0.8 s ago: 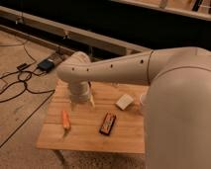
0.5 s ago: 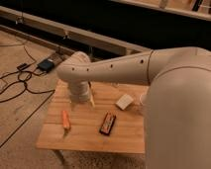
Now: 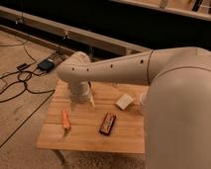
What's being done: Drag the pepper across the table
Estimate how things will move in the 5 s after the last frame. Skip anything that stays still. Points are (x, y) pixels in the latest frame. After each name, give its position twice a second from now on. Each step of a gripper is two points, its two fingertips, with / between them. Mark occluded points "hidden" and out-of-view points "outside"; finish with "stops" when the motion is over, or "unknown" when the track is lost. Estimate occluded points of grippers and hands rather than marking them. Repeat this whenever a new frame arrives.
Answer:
robot's right gripper: (74, 111)/(95, 109) (74, 111)/(95, 109) (74, 111)/(95, 109) (74, 111)/(95, 109) (74, 110)/(94, 107) (65, 110)/(84, 104) (57, 112)/(75, 105) (56, 113)/(73, 107) (55, 115)/(72, 109) (55, 116)/(72, 110) (60, 115)/(66, 112)

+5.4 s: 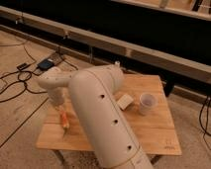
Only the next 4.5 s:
orange pepper: (65, 122) (63, 121) (56, 120) (51, 119) (46, 119) (42, 119) (36, 120) (34, 121) hidden hidden
robot's right gripper: (63, 113)/(64, 113) (60, 113)/(61, 112) (53, 111)/(54, 111) (45, 111)/(47, 110) (40, 112)/(41, 111) (35, 113)/(36, 112) (25, 117)/(33, 111) (17, 121)/(36, 108) stops

